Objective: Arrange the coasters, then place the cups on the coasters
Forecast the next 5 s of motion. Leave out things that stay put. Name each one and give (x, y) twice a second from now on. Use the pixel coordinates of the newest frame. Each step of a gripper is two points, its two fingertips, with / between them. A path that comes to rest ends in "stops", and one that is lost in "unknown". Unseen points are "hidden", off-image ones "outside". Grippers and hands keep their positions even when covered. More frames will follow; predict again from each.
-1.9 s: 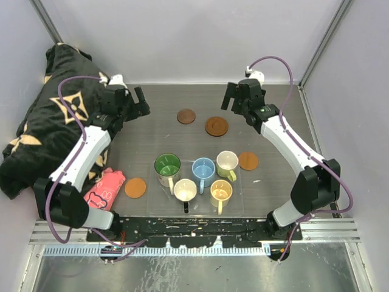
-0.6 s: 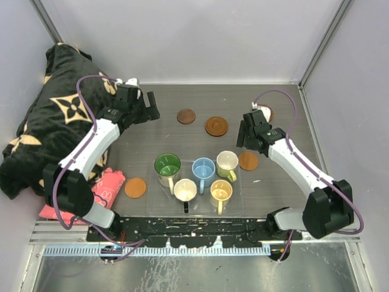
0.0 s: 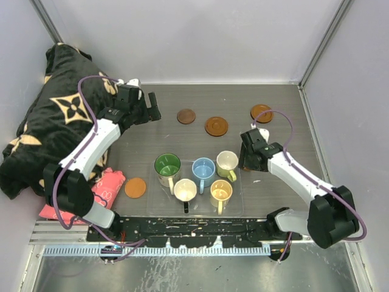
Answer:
orange round coaster: (248, 161) (248, 161) (248, 162) (247, 160) (241, 150) (238, 136) (240, 128) (243, 123) (244, 123) stops
robot's right gripper: (243, 166)/(257, 168) (242, 166)/(252, 167) (244, 160)/(254, 162) (242, 157)/(252, 159) (237, 144)/(246, 147) (234, 130)/(242, 132) (235, 117)/(243, 120) (232, 115)/(240, 117) (235, 123)/(244, 125) (239, 122)/(248, 124) (241, 119)/(250, 121)

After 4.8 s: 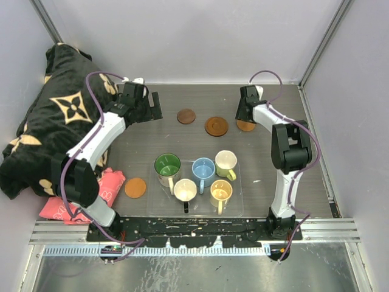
orange round coaster: (246, 123) (245, 123) (241, 122) (235, 120) (234, 118) (234, 116) (234, 116) (234, 116) hidden hidden hidden
robot's right gripper: (241, 119)/(250, 121) (240, 122)/(249, 124) (234, 120)/(243, 121) (230, 116)/(239, 117) (230, 113)/(239, 115) (231, 112)/(239, 113) (231, 111)/(240, 112) (230, 113)/(239, 114) (212, 117)/(222, 117) (212, 124)/(221, 124) (213, 127)/(219, 127)

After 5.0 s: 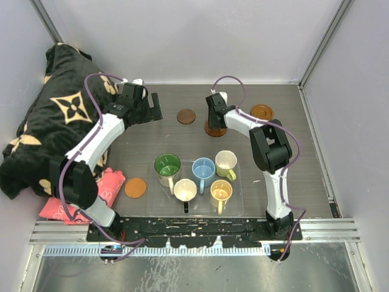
brown rimmed wooden coaster: (216, 127) (213, 125) (211, 122) (209, 119) stops
robot's left gripper: (140, 120)/(161, 116) (140, 120)/(161, 116) (140, 120)/(161, 116) (140, 120)/(161, 116) (140, 120)/(160, 116) (140, 120)/(160, 116) (140, 120)/(160, 116) (147, 116)/(166, 113) (175, 112)/(187, 110) (179, 117)/(190, 116) (181, 116)/(187, 116)
robot's right gripper: (212, 127)/(219, 127) (211, 124)/(216, 124) (207, 120)/(213, 120) (205, 117)/(211, 117) (204, 116)/(210, 116) (203, 116)/(210, 116) (203, 116)/(210, 115) (208, 101)/(216, 101) (223, 115)/(231, 116) (232, 115)/(240, 116) (232, 119)/(240, 120)

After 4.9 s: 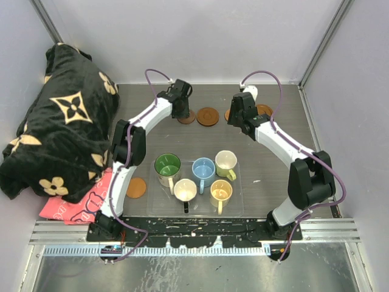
robot's left gripper: (181, 117)/(187, 117) (183, 112)/(190, 112) (182, 116)/(190, 115) (181, 116)/(189, 115) (179, 116)/(187, 116) (176, 116)/(184, 116) (175, 117)/(182, 116) (174, 118)/(183, 117) (173, 118)/(184, 117) (173, 118)/(184, 117) (173, 113)/(186, 112)

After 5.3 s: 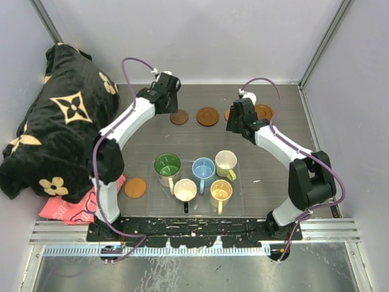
orange round coaster: (136, 187) (136, 187) (136, 187) (136, 187) (136, 187) (136, 187) (136, 186) (136, 181) (139, 166) (143, 146) (148, 132)
robot's left gripper: (163, 110)/(173, 110) (142, 144)/(151, 142) (129, 174)/(143, 171) (128, 195)/(144, 189) (129, 204)/(144, 198) (129, 203)/(144, 197) (130, 200)/(144, 194) (133, 193)/(146, 187) (135, 177)/(148, 171) (140, 157)/(152, 152) (145, 140)/(157, 136)
robot's right gripper: (229, 125)/(238, 127) (228, 128)/(237, 129) (225, 129)/(234, 130) (224, 131)/(233, 132) stops

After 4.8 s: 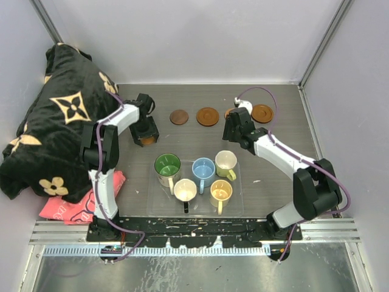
orange round coaster: (146, 136) (150, 126) (151, 120) (152, 119) (152, 119) (152, 119) (152, 119) hidden hidden (152, 119) (152, 119)
robot's left gripper: (143, 146)/(155, 141) (147, 133)/(159, 129) (148, 128)/(159, 123) (147, 127)/(159, 123) (145, 125)/(157, 121) (141, 122)/(155, 118) (143, 117)/(159, 113) (146, 128)/(162, 125) (144, 129)/(160, 126) (143, 132)/(159, 129) (143, 132)/(159, 129)
robot's right gripper: (225, 134)/(234, 135) (225, 133)/(233, 134) (225, 133)/(234, 134) (225, 133)/(234, 134) (225, 133)/(234, 134) (225, 131)/(234, 132) (234, 136)/(244, 136) (234, 162)/(243, 162) (231, 173)/(240, 172) (223, 177)/(233, 175) (227, 173)/(237, 172)

